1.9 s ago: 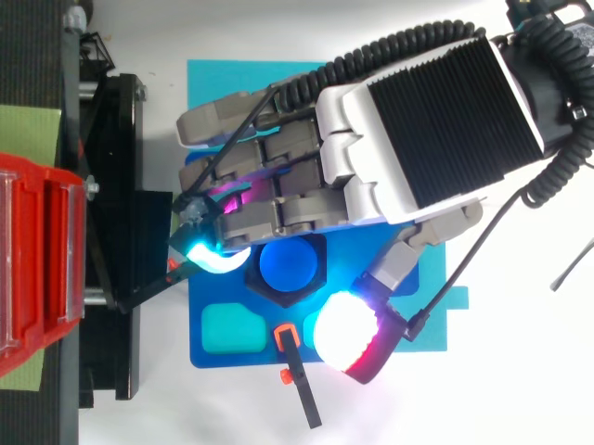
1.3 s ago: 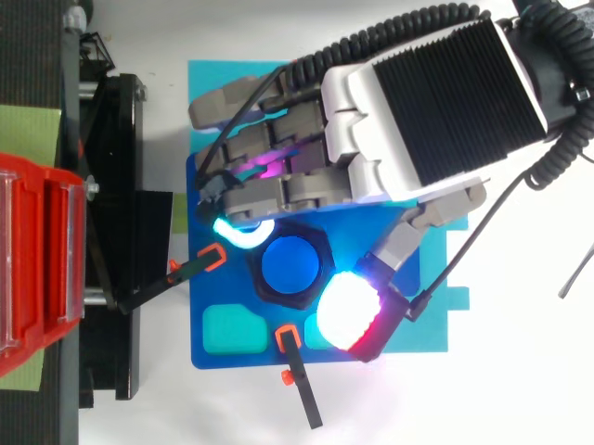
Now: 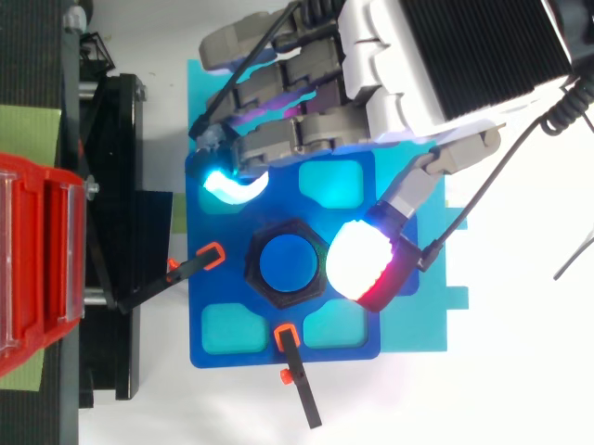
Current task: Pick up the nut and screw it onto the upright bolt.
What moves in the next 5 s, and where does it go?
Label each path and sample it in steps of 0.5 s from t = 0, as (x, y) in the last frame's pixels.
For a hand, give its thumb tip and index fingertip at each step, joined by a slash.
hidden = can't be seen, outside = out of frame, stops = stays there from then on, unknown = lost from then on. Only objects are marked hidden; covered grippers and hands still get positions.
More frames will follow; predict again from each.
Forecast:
five-fingered robot hand: (348, 261)/(238, 191) (343, 309)/(228, 236) (339, 324)/(238, 248) (343, 296)/(263, 218) (344, 293)/(249, 218) (344, 290)/(236, 219) (343, 298)/(230, 228) (342, 312)/(242, 242) (347, 285)/(281, 216) (352, 258)/(290, 191) (352, 260)/(267, 193)

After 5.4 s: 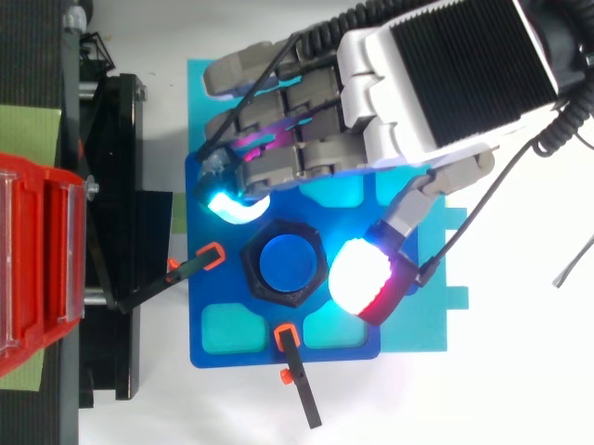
five-fingered robot hand: (350, 277)/(241, 210) (346, 299)/(262, 224) (348, 284)/(279, 209) (356, 251)/(278, 185) (389, 226)/(270, 154) (466, 213)/(320, 128) (546, 197)/(409, 101) (592, 177)/(478, 70) (592, 161)/(498, 47) (592, 154)/(498, 33) (592, 146)/(487, 21)

